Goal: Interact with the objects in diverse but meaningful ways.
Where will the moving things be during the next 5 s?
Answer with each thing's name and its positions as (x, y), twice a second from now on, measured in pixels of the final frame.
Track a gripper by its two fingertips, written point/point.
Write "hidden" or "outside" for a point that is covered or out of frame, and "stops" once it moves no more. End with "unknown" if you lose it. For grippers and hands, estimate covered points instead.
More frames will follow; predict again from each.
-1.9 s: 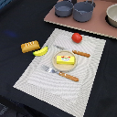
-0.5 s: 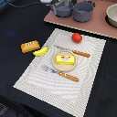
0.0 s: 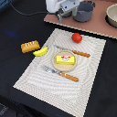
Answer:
red tomato: (77, 38) (77, 38) (77, 38) (77, 38) (77, 38) (78, 38) (81, 38) (84, 36) (80, 41) (70, 51) (59, 61)
gripper: (61, 19)/(73, 13) (66, 28)/(78, 22) (68, 34)/(79, 28) (68, 38)/(79, 32) (71, 41)/(81, 36) (71, 44)/(82, 38) (76, 42)/(82, 39) (81, 40)/(88, 36) (81, 40)/(89, 37) (69, 52)/(79, 48) (54, 63)/(65, 61)

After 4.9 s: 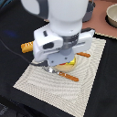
red tomato: (62, 59) (46, 71) (41, 77) (40, 81) (40, 82) stops
gripper: (57, 61)/(68, 59) (41, 72)/(53, 70) (34, 78)/(46, 77) (32, 81)/(44, 79) (33, 83)/(45, 80) (31, 83)/(49, 78) (36, 72)/(54, 64) (41, 65)/(56, 53) (49, 63)/(56, 48) (56, 61)/(55, 45) (55, 56)/(51, 41)

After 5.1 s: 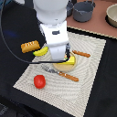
gripper: (54, 55)/(51, 41) (53, 54)/(49, 40) (52, 53)/(48, 39) (50, 52)/(47, 38) (47, 54)/(43, 40) (43, 55)/(40, 42) (41, 57)/(39, 45) (41, 59)/(39, 47) (41, 59)/(39, 47) (41, 57)/(40, 49) (43, 53)/(42, 50)

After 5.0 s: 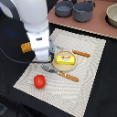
yellow banana: hidden (47, 34) (57, 24) (67, 18) (73, 21) (75, 25) (74, 28) (72, 32) (70, 35) (71, 41) (71, 41)
gripper: (43, 53)/(42, 50) (47, 36)/(46, 34) (57, 21)/(56, 19) (68, 17)/(66, 15) (77, 21)/(74, 18) (77, 25)/(75, 23) (76, 29)/(74, 27) (74, 33)/(72, 31) (72, 36)/(70, 34) (73, 39)/(68, 34) (77, 39)/(68, 31)

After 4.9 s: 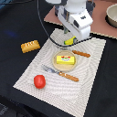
gripper: (75, 40)/(67, 32) (81, 33)/(71, 23) (81, 33)/(72, 23) (76, 39)/(69, 28) (70, 47)/(64, 34) (64, 54)/(59, 40) (58, 59)/(55, 45) (55, 64)/(52, 49) (55, 65)/(52, 50) (60, 61)/(61, 46) (64, 59)/(65, 45)

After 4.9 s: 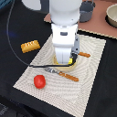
yellow butter box: (65, 60) hidden hidden hidden hidden hidden hidden hidden (73, 44) (68, 41) (63, 42)
gripper: (64, 58)/(65, 44) (64, 62)/(65, 48) (64, 64)/(65, 50) (63, 64)/(65, 51) (63, 65)/(64, 51) (63, 63)/(64, 53) (64, 61)/(64, 55) (70, 54)/(70, 48) (74, 44)/(72, 38) (66, 41)/(65, 36) (60, 43)/(61, 38)

